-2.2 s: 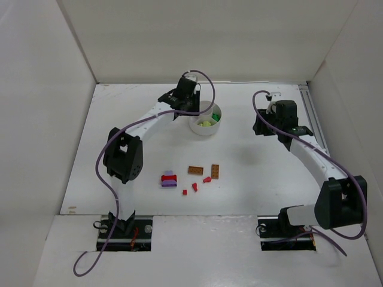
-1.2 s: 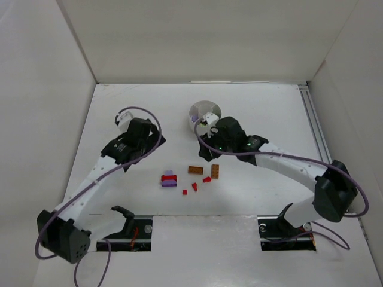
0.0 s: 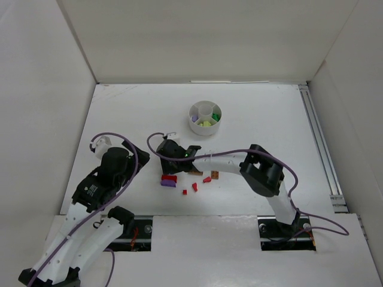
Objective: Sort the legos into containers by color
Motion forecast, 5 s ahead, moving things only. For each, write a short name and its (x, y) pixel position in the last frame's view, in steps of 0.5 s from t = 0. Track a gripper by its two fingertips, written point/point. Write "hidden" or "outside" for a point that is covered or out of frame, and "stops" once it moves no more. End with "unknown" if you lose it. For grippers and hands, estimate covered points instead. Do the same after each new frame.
curved dark purple lego: (168, 184) (168, 185) (169, 187) (169, 190) (169, 191) (169, 191) (169, 191) (168, 190) (166, 191) (169, 183) (173, 167)
large red lego: (169, 178) (171, 180) (172, 183) (174, 186) (174, 187) (174, 187) (173, 188) (173, 189) (172, 190) (174, 182) (178, 170)
small lavender lego: hidden (173, 176) (176, 179) (177, 183) (178, 184) (178, 184) hidden hidden hidden hidden hidden
robot's left gripper: (131, 170)/(148, 154) (132, 168)/(148, 153) (134, 167)/(151, 153) (137, 164)/(154, 152) (139, 168)/(157, 158) (133, 169)/(151, 158) (130, 162)/(148, 149) (126, 161)/(144, 147) (123, 162)/(141, 148) (140, 157)/(159, 149) (160, 153)/(174, 156)
robot's right gripper: (165, 170)/(174, 168) (169, 172)/(179, 170) (173, 174)/(182, 173) (175, 175)/(186, 173) (179, 179)/(183, 167) (185, 188)/(185, 176) (183, 191)/(182, 179) (180, 190)/(178, 178) (176, 192)/(174, 185) (178, 184)/(177, 177) (182, 169)/(183, 161)

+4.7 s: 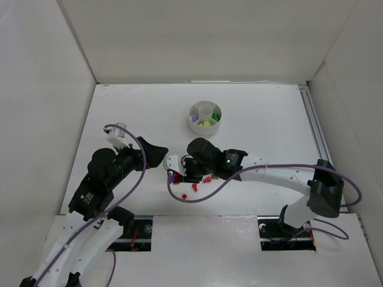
curved dark purple lego: (171, 178) (174, 161) (176, 156) (173, 157) (172, 156) (171, 156) (153, 148) hidden hidden hidden (195, 115)
large red lego: (176, 178) (179, 165) (182, 161) (179, 164) (177, 163) (177, 163) (184, 160) (210, 137) (238, 118) (247, 115) (245, 116)
robot's left gripper: (150, 151)/(167, 149) (163, 157)/(177, 161) (168, 157)/(180, 163) (171, 157)/(180, 161) (173, 158)/(180, 160) (172, 158)/(177, 159) (154, 147)/(158, 147) (168, 130)/(173, 128) (188, 101)/(194, 101) (194, 104)/(199, 103) (193, 110)/(198, 108)
robot's right gripper: (181, 179)/(180, 171) (182, 166)/(184, 158) (184, 165)/(186, 156) (180, 169)/(181, 160) (179, 168)/(180, 159) (179, 167)/(180, 158) (184, 170)/(186, 162) (210, 144)/(216, 138) (243, 121)/(249, 118) (249, 120)/(255, 117) (246, 122)/(252, 119)

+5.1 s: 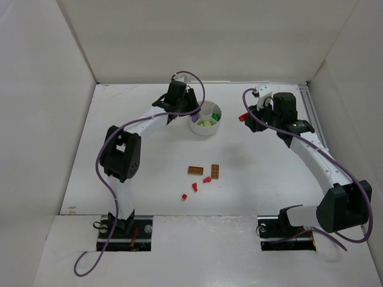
large red lego: (245, 117) (242, 118) (213, 130) (206, 136) (206, 134) (188, 122) (172, 121) (160, 123) stops
robot's left gripper: (192, 111)/(199, 109) (188, 106)/(201, 103) (198, 113)/(213, 116) (203, 129)/(214, 134) (206, 131)/(210, 132) (183, 117)/(188, 117) (167, 121)/(173, 119) (154, 123)/(160, 121) stops
robot's right gripper: (246, 122)/(251, 119) (242, 123)/(248, 120) (215, 137)/(218, 131) (207, 143)/(209, 136) (208, 140)/(210, 133) (215, 143)/(218, 137) (202, 121)/(206, 115) (194, 116)/(198, 111) (196, 115)/(200, 110) (194, 114)/(198, 109) (193, 114)/(198, 107)

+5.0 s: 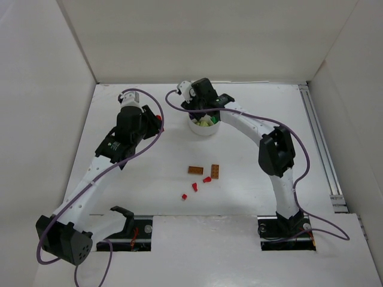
large red lego: (160, 123) (166, 120) (178, 126) (179, 127) (181, 128) (181, 128) (190, 119) (204, 93) (211, 97) (212, 102) (205, 104)
robot's left gripper: (154, 124)/(160, 122) (162, 121)/(168, 120) (176, 126)/(181, 130) (177, 124)/(182, 130) (179, 125)/(183, 131) (179, 126)/(183, 131) (172, 118)/(188, 134) (157, 117)/(177, 118) (161, 131)/(179, 128) (162, 133)/(179, 129) (163, 133)/(180, 130)
robot's right gripper: (193, 114)/(198, 107) (194, 111)/(200, 104) (205, 108)/(209, 103) (189, 124)/(191, 121) (182, 126)/(183, 125) (181, 126)/(183, 125) (188, 116)/(191, 115) (205, 90)/(208, 87) (210, 97)/(213, 94) (210, 101)/(213, 97) (209, 104)/(213, 98)

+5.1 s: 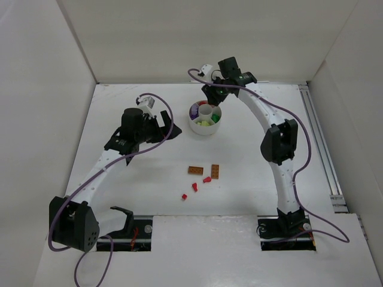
small red cone lego: (194, 187) (194, 187) (194, 187) hidden hidden hidden hidden hidden hidden (211, 100) (212, 105)
robot's left gripper: (163, 133)/(181, 130) (157, 147)/(174, 139) (147, 171)/(164, 160) (149, 173)/(165, 161) (149, 173)/(165, 162) (149, 173)/(165, 162) (149, 173)/(166, 161) (153, 156)/(170, 146) (158, 130)/(176, 122) (156, 124)/(174, 116) (156, 123)/(174, 115)
robot's right gripper: (209, 103)/(213, 97) (217, 108)/(224, 101) (195, 192)/(201, 183) (186, 198)/(194, 190) (190, 193)/(199, 186) (191, 186)/(195, 183) (193, 182)/(196, 180) (217, 114)/(220, 113) (210, 96)/(213, 95) (208, 96)/(211, 95) (207, 100)/(213, 97)

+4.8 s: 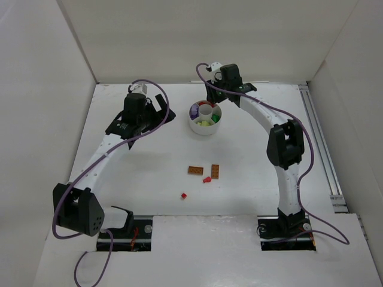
tiny red cube lego: (184, 196) (184, 196) (184, 196) hidden hidden hidden hidden hidden hidden (211, 105) hidden
robot's left gripper: (156, 122)/(174, 114) (157, 127)/(175, 119) (154, 138)/(172, 130) (150, 145)/(168, 135) (149, 144)/(167, 134) (151, 142)/(169, 132) (155, 129)/(172, 120) (160, 129)/(176, 120) (159, 125)/(175, 117) (156, 125)/(173, 117) (156, 125)/(172, 117)
robot's right gripper: (207, 99)/(213, 96) (213, 105)/(220, 102) (193, 184)/(197, 174) (184, 196)/(190, 187) (182, 198)/(184, 196) (193, 149)/(196, 147) (213, 94)/(215, 93) (209, 103)/(212, 102) (210, 102)/(217, 99) (210, 99)/(212, 98) (208, 102)/(212, 101)

